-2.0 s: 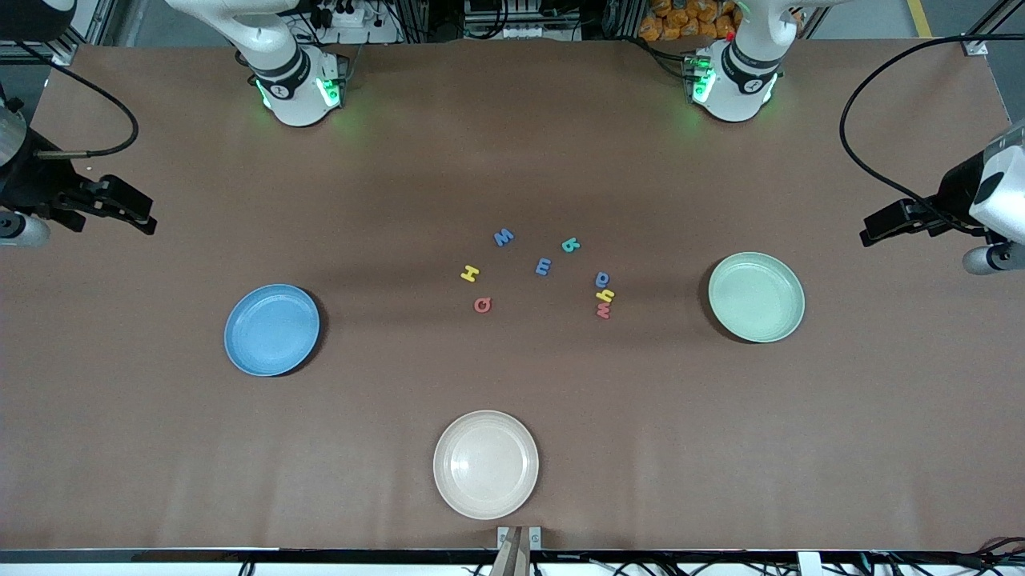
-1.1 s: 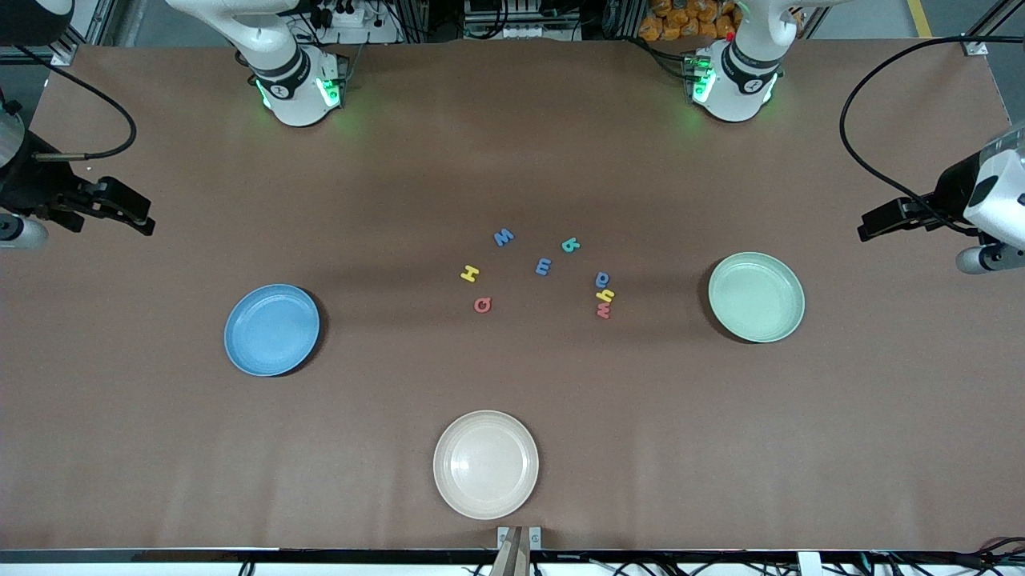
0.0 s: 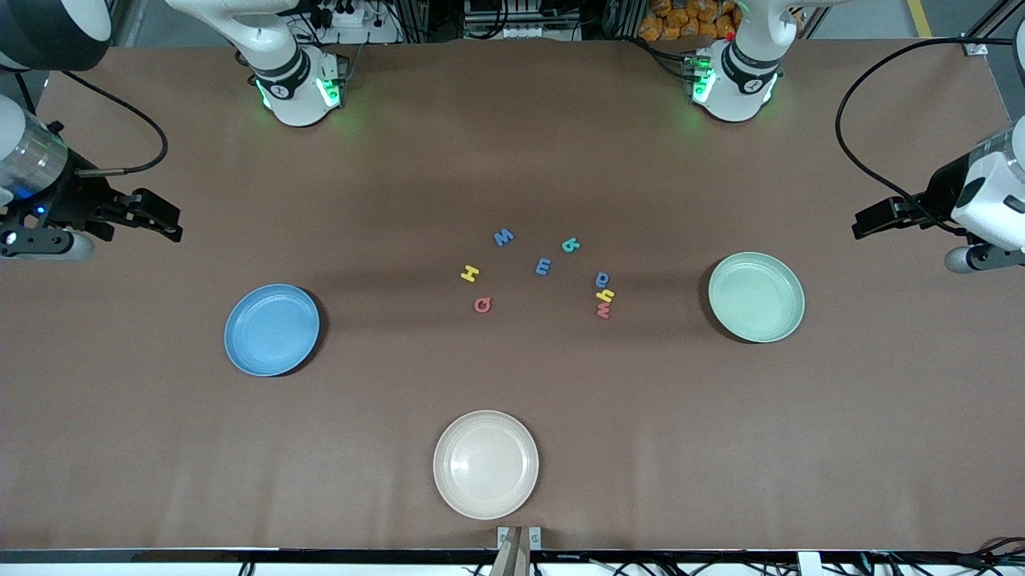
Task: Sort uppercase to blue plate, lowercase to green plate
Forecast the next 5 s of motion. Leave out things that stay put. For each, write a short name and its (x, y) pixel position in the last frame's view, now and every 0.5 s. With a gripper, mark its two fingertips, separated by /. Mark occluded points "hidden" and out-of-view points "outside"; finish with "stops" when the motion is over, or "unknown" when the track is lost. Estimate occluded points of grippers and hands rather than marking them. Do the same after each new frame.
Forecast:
yellow uppercase H: (469, 274) (469, 274) (469, 274) (469, 274) (469, 274) hidden hidden hidden (469, 274) (430, 284) (367, 301)
robot's left gripper: (857, 234)/(917, 223) (833, 247)/(890, 239) (788, 264)/(841, 258) (712, 271)/(762, 265) (668, 297)/(714, 293) (634, 315)/(678, 310) (599, 318)/(641, 313) (591, 316)/(633, 315) (588, 323)/(629, 325) (590, 324)/(620, 324) (588, 322)/(615, 322)
robot's right gripper: (115, 235)/(177, 236) (144, 237)/(205, 240) (197, 250)/(253, 255) (309, 267)/(358, 274) (385, 263)/(429, 274) (431, 269)/(466, 282) (447, 272)/(475, 287) (456, 268)/(482, 282) (462, 268)/(481, 278) (460, 273)/(473, 279) (402, 290)/(417, 296)

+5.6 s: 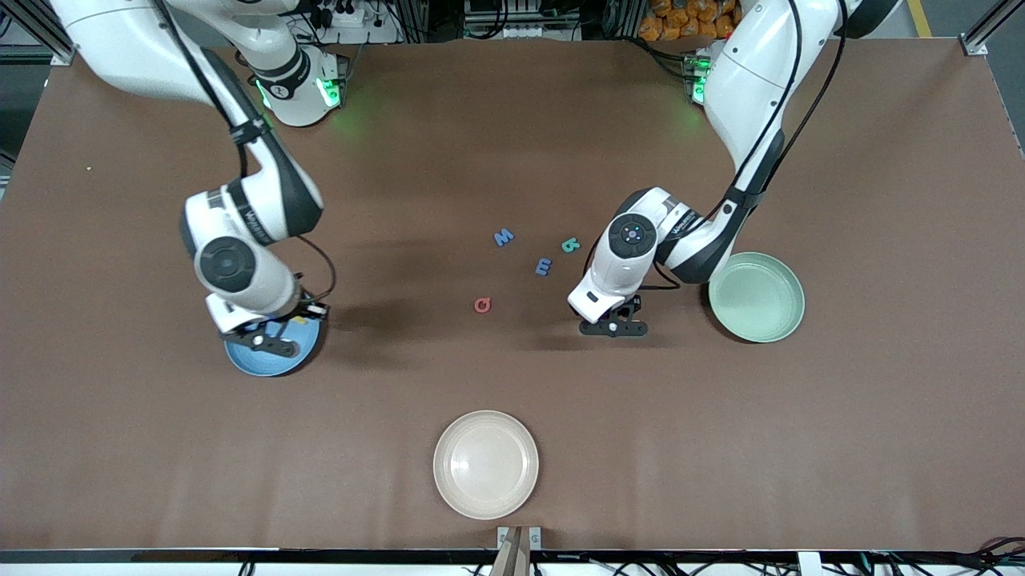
yellow uppercase H: (298, 320) hidden hidden hidden (269, 328) stops
robot's left gripper: (587, 317)/(608, 318) (586, 314)/(603, 315) (586, 305)/(604, 306) (591, 303)/(602, 304) (590, 303)/(604, 304) (592, 304)/(603, 305) (616, 310)/(628, 310) (690, 304)/(703, 305) (726, 292)/(739, 293) (743, 286)/(756, 287) (745, 288)/(771, 291)
robot's right gripper: (292, 309)/(309, 314) (249, 316)/(264, 321) (243, 314)/(278, 328) (311, 313)/(349, 329) (390, 297)/(429, 311) (453, 293)/(488, 306) (466, 296)/(499, 308) (473, 302)/(498, 311) (472, 305)/(495, 313) (475, 307)/(489, 312) (439, 319)/(455, 324)

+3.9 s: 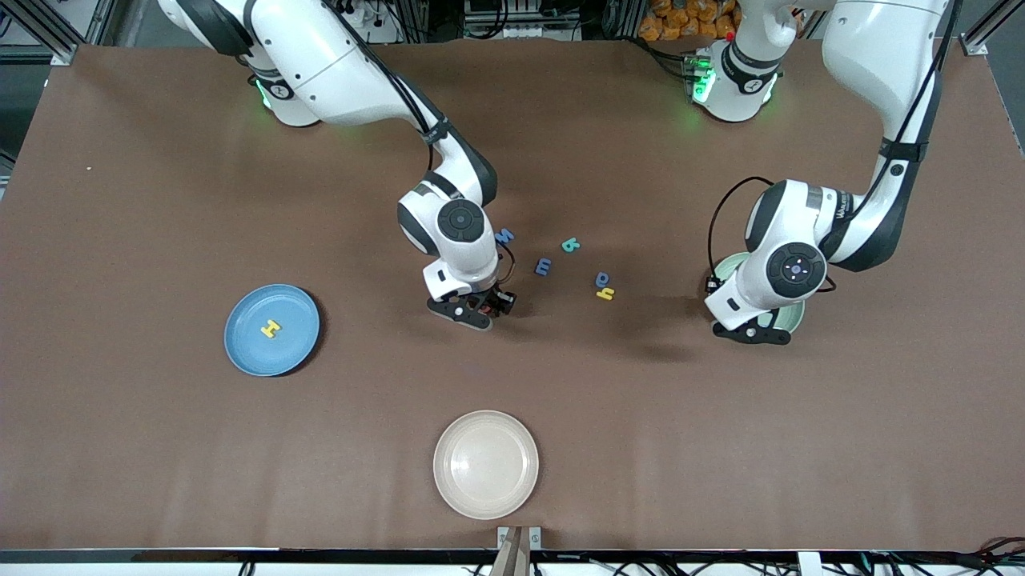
red uppercase Q: (482, 304) hidden hidden hidden hidden hidden (296, 338) stops
robot's left gripper: (726, 293)/(739, 295) (738, 287)/(750, 288) (747, 287)/(766, 289) (737, 293)/(783, 297) (703, 293)/(744, 287) (653, 289)/(688, 271) (626, 300)/(655, 277) (612, 307)/(635, 281) (602, 310)/(623, 285) (600, 310)/(618, 285) (597, 309)/(613, 285)
robot's right gripper: (472, 304)/(496, 313) (475, 307)/(489, 312) (456, 314)/(471, 319) (342, 327)/(359, 331) (266, 330)/(284, 334) (255, 324)/(295, 334) (335, 288)/(375, 298) (432, 256)/(469, 255) (469, 239)/(500, 227) (481, 238)/(507, 224) (484, 243)/(509, 228)

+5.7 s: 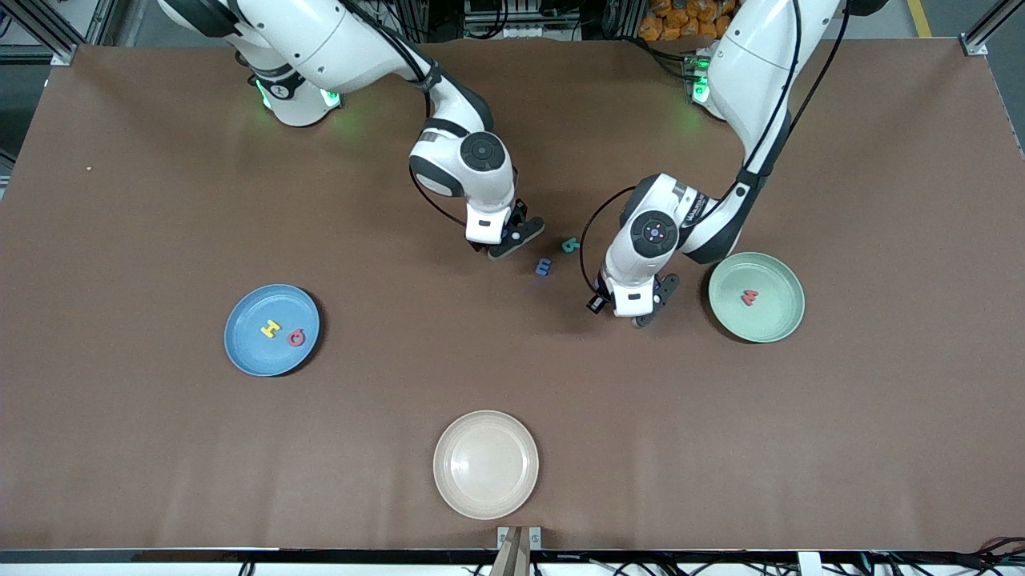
robot's left gripper: (596, 304)/(607, 290) (598, 302)/(605, 293) (609, 298)/(617, 290) (663, 290)/(675, 286) (721, 287)/(734, 286) (735, 287)/(750, 287) (726, 293)/(768, 289) (670, 293)/(711, 289) (606, 285)/(644, 292) (601, 279)/(635, 296) (585, 276)/(613, 295)
robot's right gripper: (486, 248)/(509, 233) (491, 251)/(505, 241) (449, 282)/(465, 275) (310, 306)/(330, 298) (244, 313)/(264, 308) (229, 315)/(271, 304) (217, 306)/(265, 297) (268, 295)/(316, 292) (286, 288)/(334, 290) stops

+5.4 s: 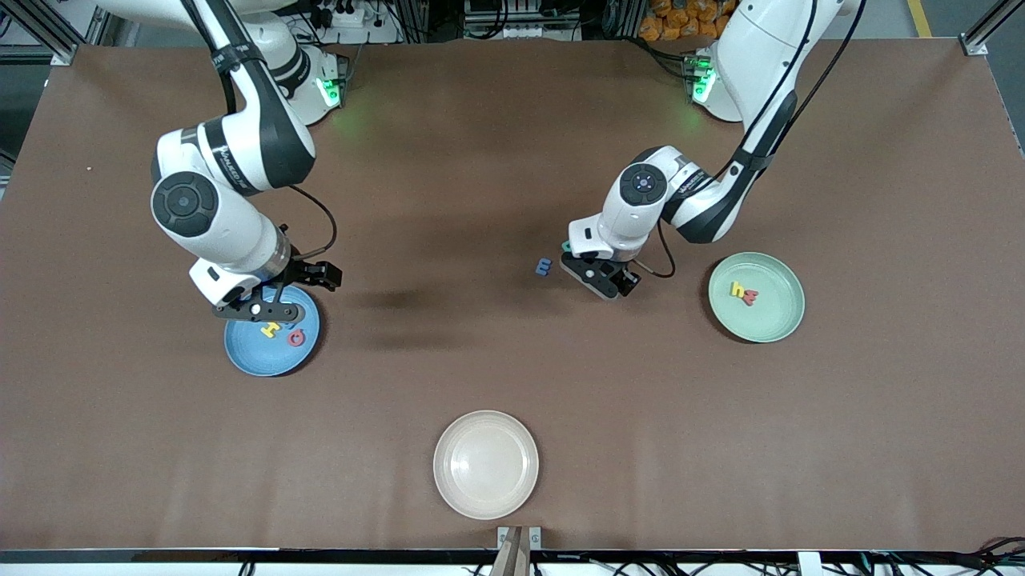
robot's left gripper: (585, 273)/(611, 292) (590, 269)/(612, 287) (592, 273)/(608, 286) (594, 276)/(603, 283) (617, 282)/(627, 289) (718, 283)/(729, 290) (758, 281)/(769, 289) (763, 279)/(782, 290) (781, 296)/(818, 311) (821, 311)/(864, 314) (830, 314)/(880, 315)
robot's right gripper: (281, 284)/(330, 286) (284, 281)/(333, 284) (287, 276)/(335, 279) (292, 272)/(340, 274) (315, 264)/(363, 266) (407, 239)/(453, 250) (524, 224)/(558, 242) (550, 231)/(574, 251) (559, 237)/(578, 256) stops

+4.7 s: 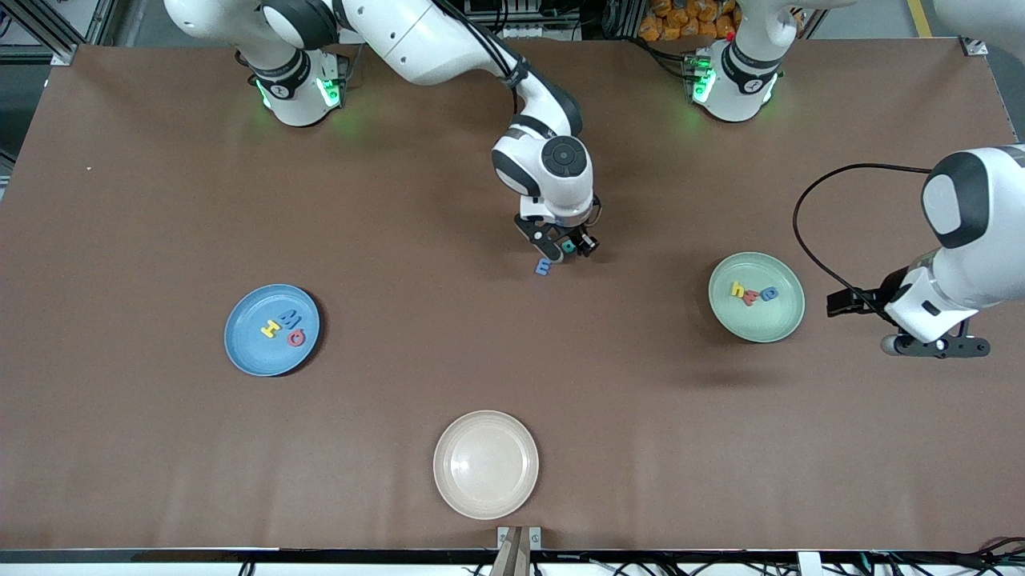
teal uppercase letter: (570, 245) (569, 245) (565, 248) (560, 252) (489, 275) hidden hidden hidden (280, 304) stops
robot's left gripper: (831, 313)/(881, 314) (826, 314)/(876, 314) (823, 312)/(874, 313) (825, 311)/(877, 313) (787, 310)/(837, 307) (665, 301)/(711, 297) (577, 281)/(621, 279) (550, 274)/(591, 279) (525, 271)/(563, 285) (525, 264)/(553, 278) (530, 262)/(554, 274)
robot's right gripper: (562, 233)/(580, 251) (564, 235)/(578, 249) (562, 238)/(575, 250) (563, 244)/(571, 252) (506, 267)/(517, 275) (349, 283)/(362, 288) (249, 297)/(261, 301) (233, 301)/(252, 308) (196, 300)/(235, 318) (124, 288)/(167, 300) (90, 259)/(143, 266)

